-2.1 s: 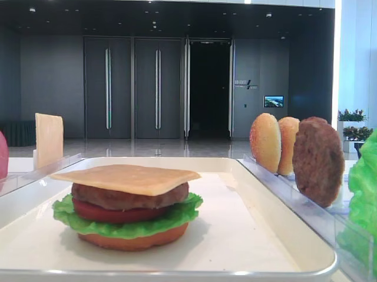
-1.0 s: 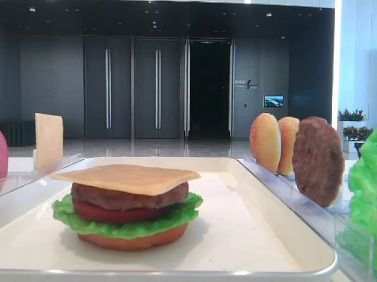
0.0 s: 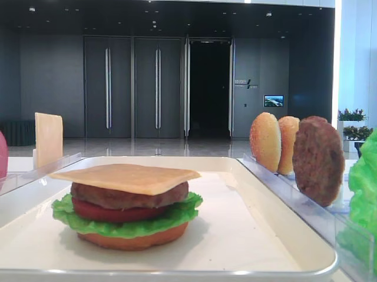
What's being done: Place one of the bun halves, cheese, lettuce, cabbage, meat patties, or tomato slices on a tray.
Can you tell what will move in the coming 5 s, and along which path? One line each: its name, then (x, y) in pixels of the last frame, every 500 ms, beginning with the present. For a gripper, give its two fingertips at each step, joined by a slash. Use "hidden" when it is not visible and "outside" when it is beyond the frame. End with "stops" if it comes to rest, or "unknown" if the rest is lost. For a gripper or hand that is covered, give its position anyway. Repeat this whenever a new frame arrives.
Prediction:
sesame bun half: (266, 143) (266, 143) (266, 143) (266, 143) (266, 143) (266, 143) (266, 143) (266, 143) (266, 143) (260, 126) (254, 106)
robot's right gripper: outside (374, 66)/outside (348, 74)/outside (271, 61)/(309, 67) (225, 59)/(258, 67) (238, 87)/(269, 92) (239, 110)/(270, 114) (243, 120)/(273, 123) (244, 131)/(273, 133) (255, 132)/(269, 133) (248, 113)/(261, 115)

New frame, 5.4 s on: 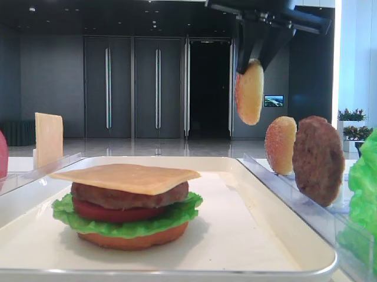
sesame bun half: (250, 92) (222, 42) (185, 30) (125, 45) (76, 69) (95, 95) (108, 117) (108, 124) (111, 132) (126, 145) (133, 156)
robot's right gripper: (239, 74)/(253, 77) outside/(223, 6) outside/(218, 2) outside/(162, 17) (73, 33)/(95, 64) (112, 66)/(129, 91) (107, 83)/(124, 107) (112, 88)/(128, 110) (117, 92)/(142, 124) (151, 114)/(185, 146) (182, 108)/(217, 136)

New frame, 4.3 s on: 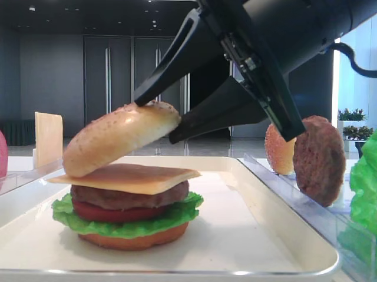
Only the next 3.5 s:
sesame bun half: (120, 137) (133, 156) stops
robot's right gripper: (135, 108)/(163, 138) (169, 129)/(205, 158) (241, 53)/(273, 82) outside outside stops

